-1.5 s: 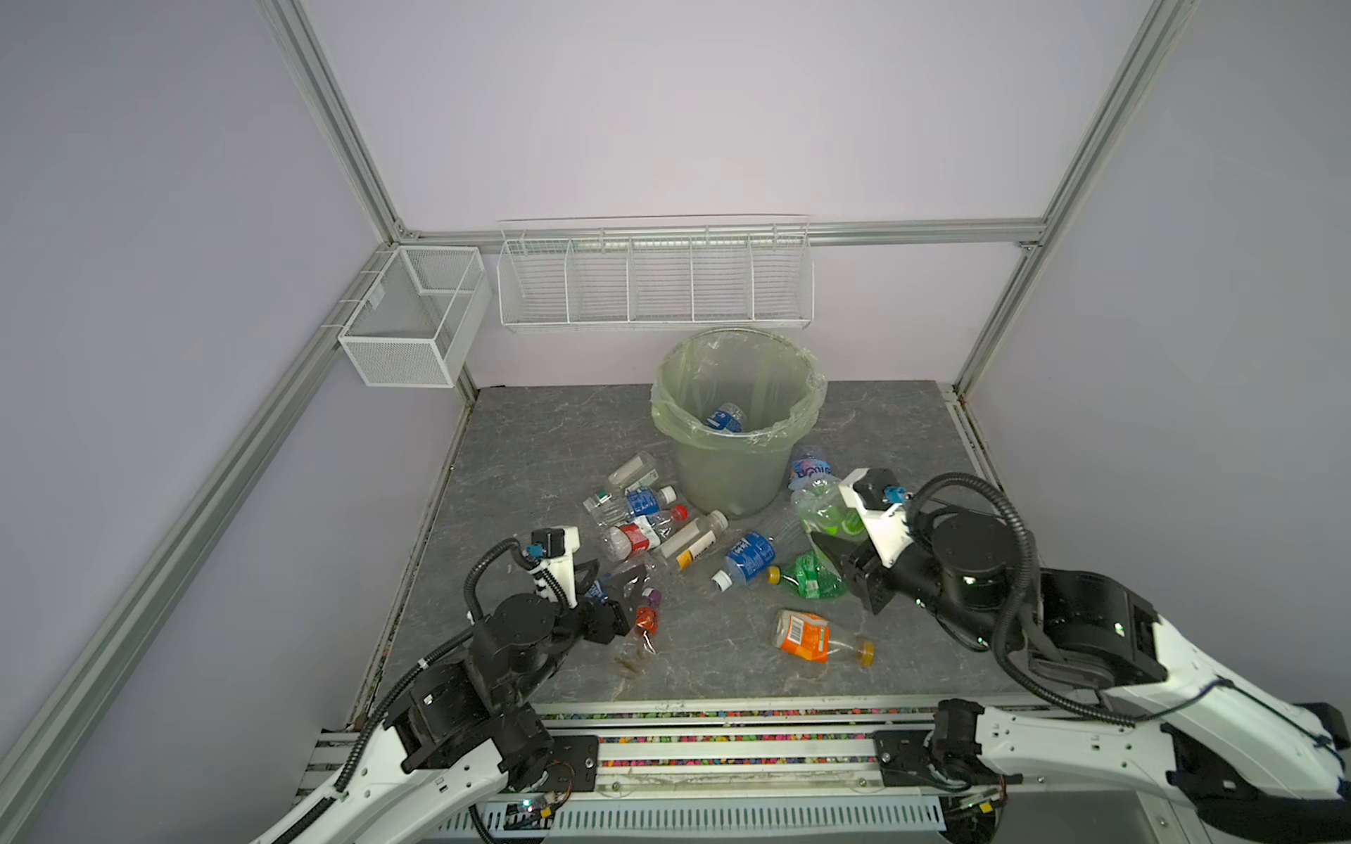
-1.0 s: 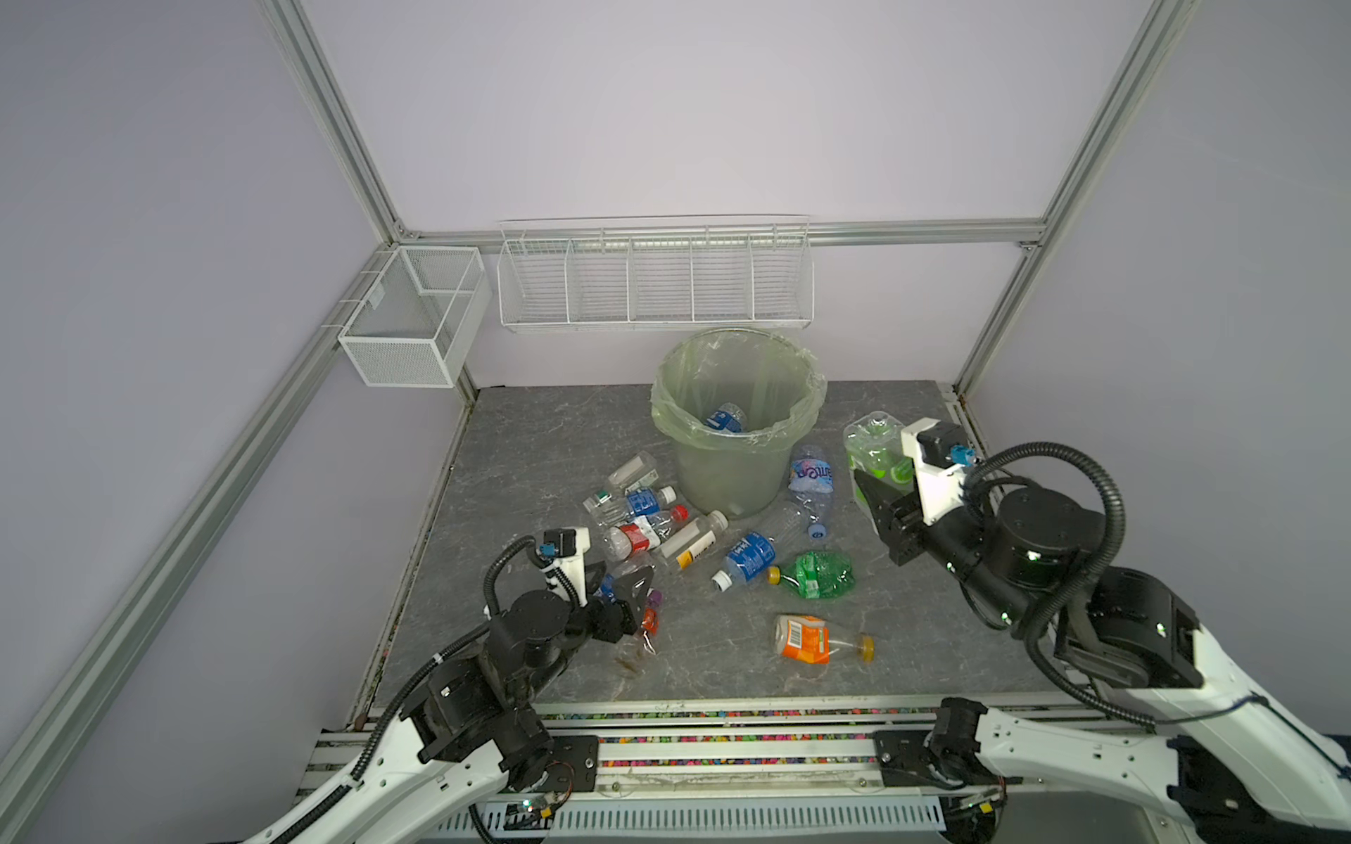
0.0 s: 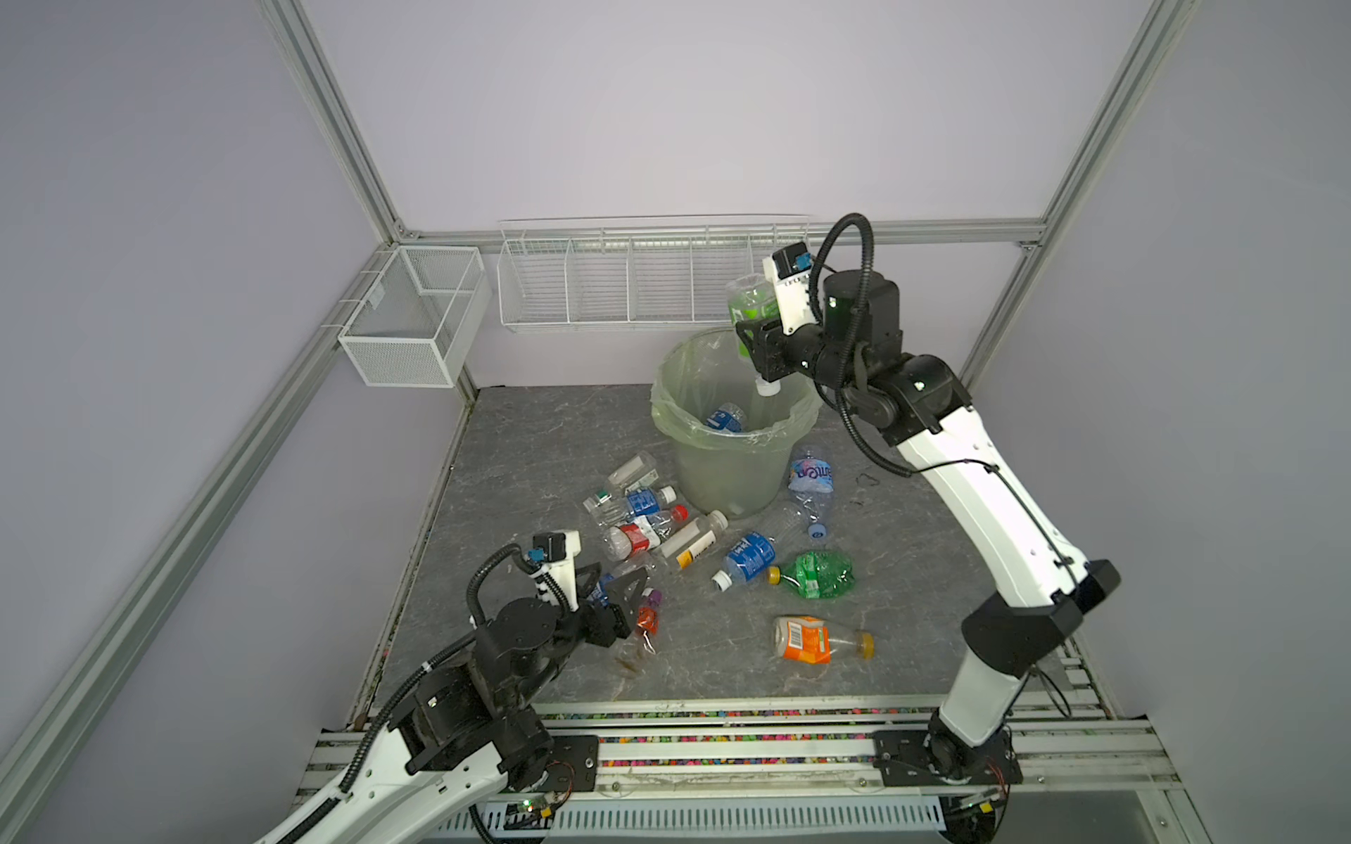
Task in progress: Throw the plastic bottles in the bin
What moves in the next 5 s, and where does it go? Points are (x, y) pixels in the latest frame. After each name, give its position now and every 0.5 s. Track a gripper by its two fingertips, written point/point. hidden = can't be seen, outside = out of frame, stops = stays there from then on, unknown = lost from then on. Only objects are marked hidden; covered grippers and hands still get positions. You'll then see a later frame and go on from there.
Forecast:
bottle with orange label: (819, 639) (819, 639) (819, 639) (819, 639) hidden hidden hidden hidden hidden hidden (817, 587)
left gripper: (597, 563)/(646, 570) (613, 571)/(654, 577) (629, 578)/(663, 584) (752, 608)/(777, 628) (843, 626)/(854, 654) (847, 637)/(851, 672) (832, 635)/(832, 673) (820, 629)/(818, 668) (817, 627)/(815, 663) (812, 620)/(818, 652) (804, 584)/(824, 613)
right gripper: (737, 327)/(777, 323) (762, 398)/(803, 385) (787, 468)/(830, 447) (854, 521)/(904, 507) (920, 552)/(976, 549) (941, 564)/(1000, 565) stops

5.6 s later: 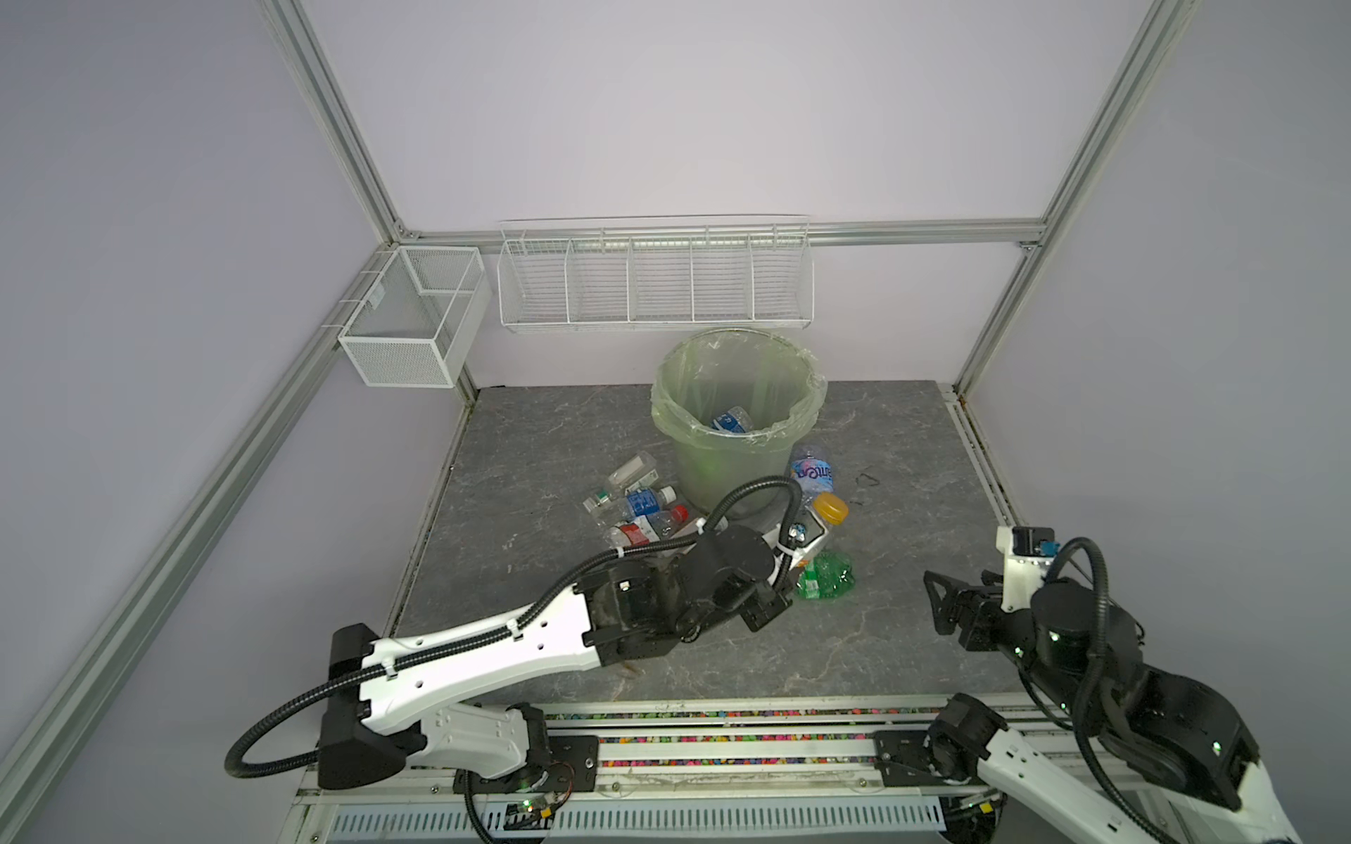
bottle with orange label: (796, 544) (718, 511) (662, 472) (676, 430) (737, 404) hidden hidden hidden hidden hidden hidden
left gripper: (773, 546)/(802, 572) (695, 525)/(732, 542) (644, 494)/(684, 504) (659, 449)/(701, 455) (728, 388)/(763, 389) (690, 384)/(743, 400) (612, 456)/(676, 483) (583, 520)/(642, 539) (575, 549)/(630, 565) (570, 559)/(625, 576) (568, 561)/(621, 580)
right gripper: (925, 572)/(982, 572) (882, 575)/(936, 575) (864, 579)/(917, 578) (861, 580)/(914, 578) (864, 582)/(917, 580) (863, 582)/(916, 580) (840, 586)/(885, 576) (803, 568)/(838, 555) (771, 540)/(800, 538) (758, 526)/(787, 540) (756, 521)/(787, 546)

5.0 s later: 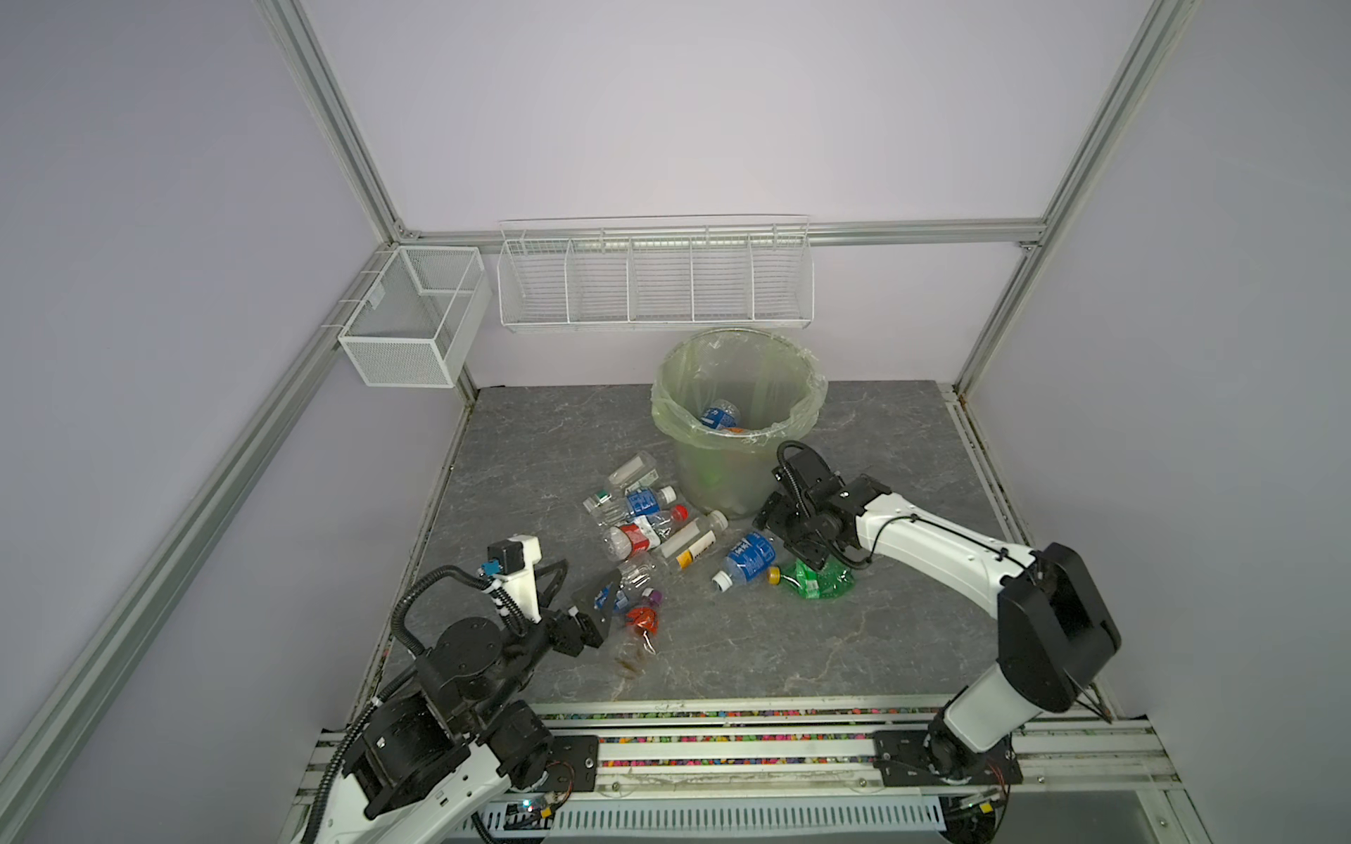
blue-label bottle with white cap: (754, 553) (754, 553) (754, 553) (758, 556) (762, 555) (773, 555) (809, 554) (855, 565) (871, 524) (886, 483) (868, 433)
left gripper: (568, 561)/(621, 580) (568, 561)/(621, 580) (568, 561)/(621, 580) (568, 561)/(621, 580) (568, 561)/(621, 580) (569, 561)/(622, 579) (580, 561)/(633, 576) (625, 568)/(676, 578) (659, 579)/(708, 590) (692, 591)/(741, 601) (674, 586)/(723, 605)
right gripper: (756, 521)/(787, 546) (752, 513)/(792, 546) (749, 513)/(794, 551) (760, 520)/(794, 549) (769, 518)/(798, 544) (776, 510)/(806, 535) (803, 510)/(841, 528) (840, 525)/(887, 534) (856, 491)/(907, 496) (872, 456)/(927, 458) (854, 410)/(909, 410)

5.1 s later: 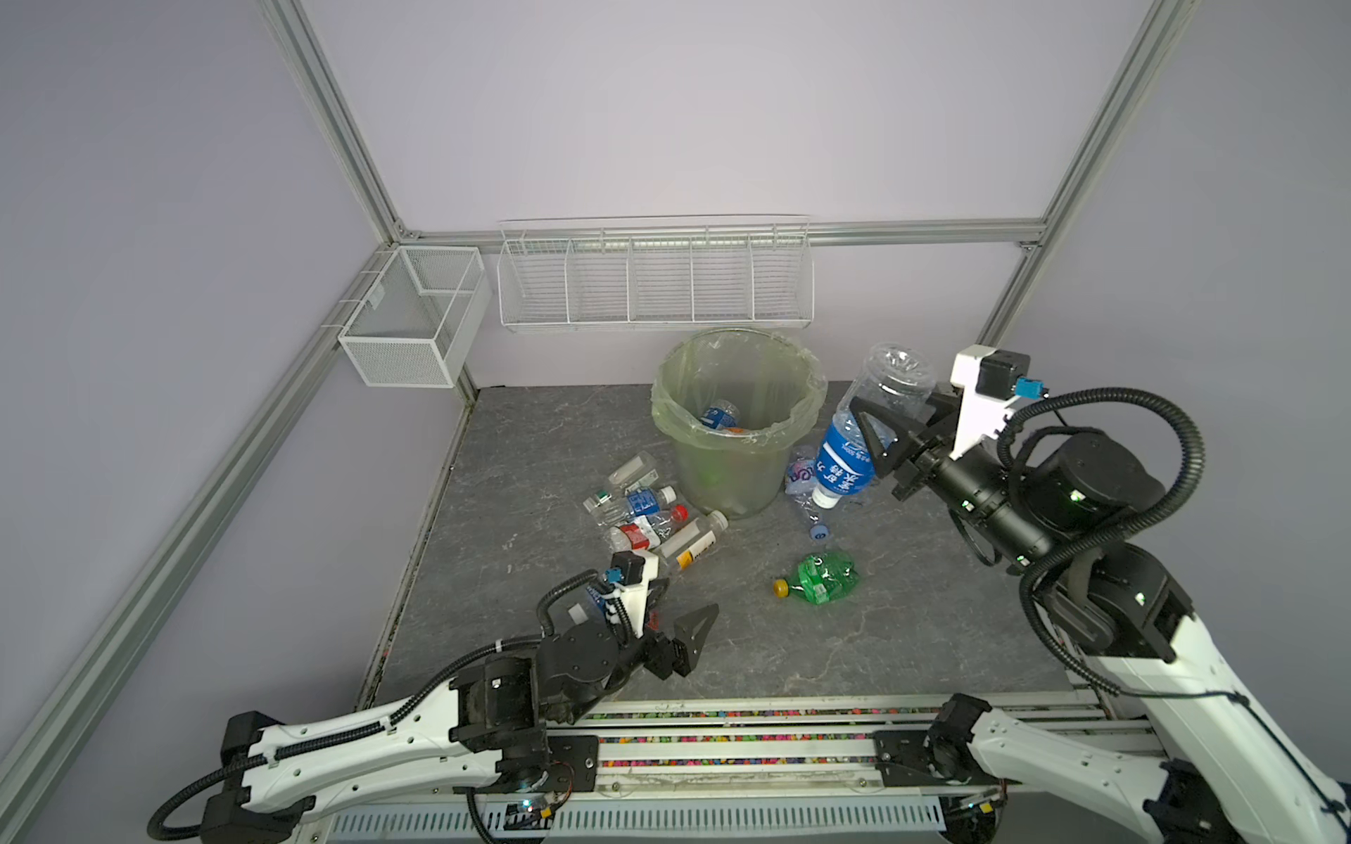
blue-label bottle with white cap: (865, 424) (819, 365) (770, 331) (736, 374) (732, 410) (728, 439) stops
red-label bottle with purple cap: (638, 635) (638, 635) (638, 635) (638, 635) (638, 635) (638, 635) (641, 634) (642, 633) (647, 631) (663, 626) (677, 612)
left gripper: (669, 584)/(718, 606) (654, 587)/(703, 606) (646, 587)/(694, 606) (644, 587)/(689, 604) (642, 588)/(684, 598) (638, 593)/(678, 598) (630, 617)/(669, 621) (628, 631)/(665, 638) (632, 633)/(666, 641) (645, 630)/(676, 641) (658, 615)/(689, 628)
right gripper: (851, 401)/(906, 401) (804, 338)/(855, 340) (752, 295)/(798, 299) (747, 343)/(795, 340) (800, 392)/(854, 383) (843, 437)/(901, 425) (845, 468)/(901, 459) (850, 489)/(905, 480) (856, 494)/(911, 488) (867, 500)/(924, 495) (876, 510)/(931, 507)

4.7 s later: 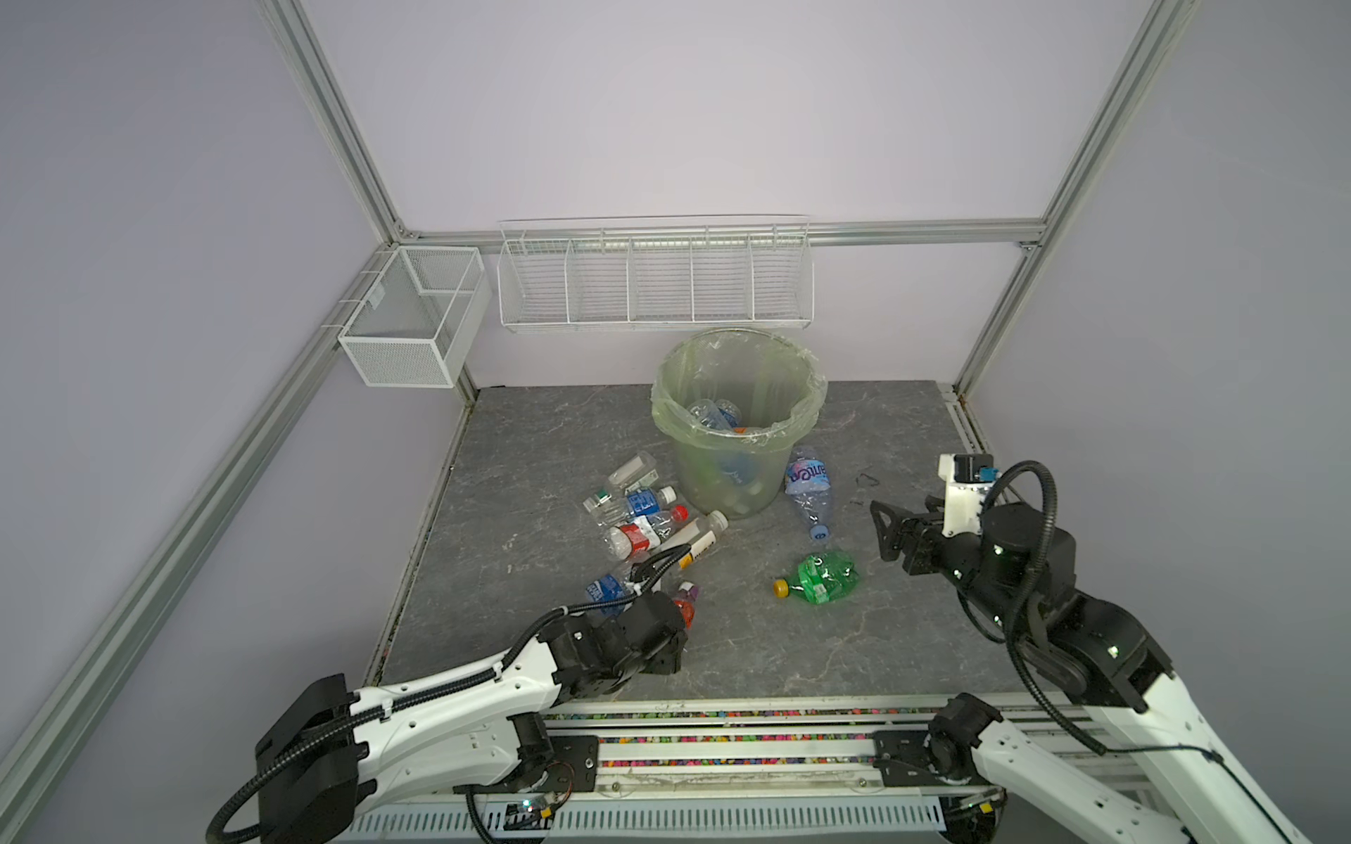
red-label bottle with purple cap: (669, 625) (682, 603) (679, 559) (671, 511) (685, 463) (703, 413) (717, 374) (734, 349) (752, 325) (749, 376) (747, 426)
left gripper: (650, 629)/(680, 641) (663, 606)/(695, 618) (659, 564)/(696, 572) (648, 521)/(690, 530) (661, 475)/(706, 483) (679, 426)/(725, 434) (695, 386)/(738, 393) (712, 359)/(750, 366) (730, 331)/(762, 340) (701, 387)/(742, 400) (671, 443)/(722, 460)
right gripper: (872, 502)/(929, 498) (878, 515)/(933, 513) (872, 538)/(926, 538) (870, 555)/(925, 555) (871, 563)/(926, 564) (874, 570)/(928, 572) (876, 573)/(929, 575) (877, 574)/(930, 577) (878, 576)/(931, 578) (868, 577)/(914, 576) (857, 578)/(897, 574)

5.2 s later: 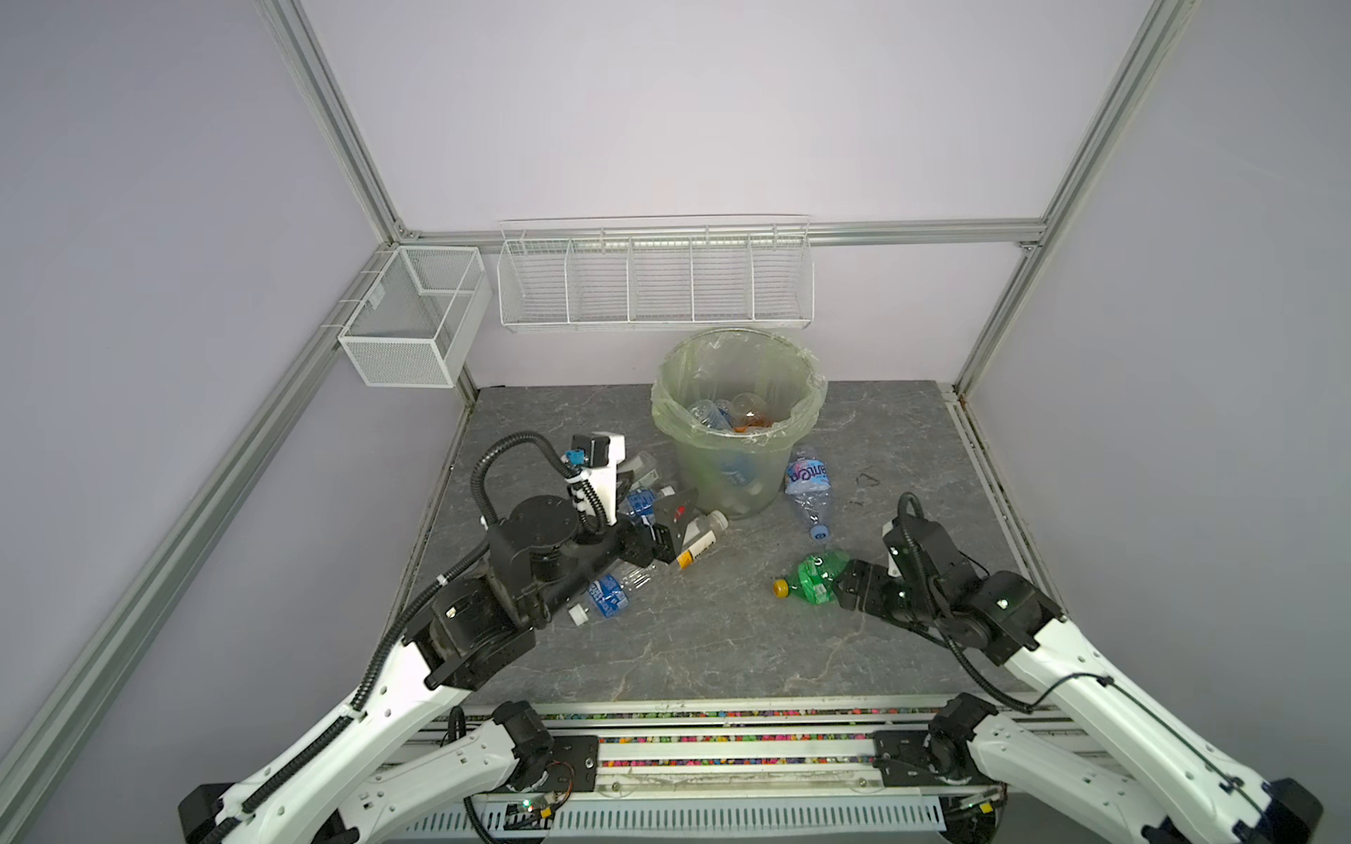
left gripper: (644, 494)/(697, 506) (640, 521)/(691, 530) (640, 542)/(690, 549) (645, 553)/(696, 559) stops
right gripper: (836, 580)/(868, 568) (827, 579)/(860, 599) (821, 576)/(853, 617) (821, 569)/(849, 615) (816, 566)/(842, 612) (808, 555)/(833, 607) (805, 551)/(830, 603) (804, 552)/(828, 598) (807, 557)/(829, 597) (815, 561)/(833, 597) (828, 562)/(845, 595)

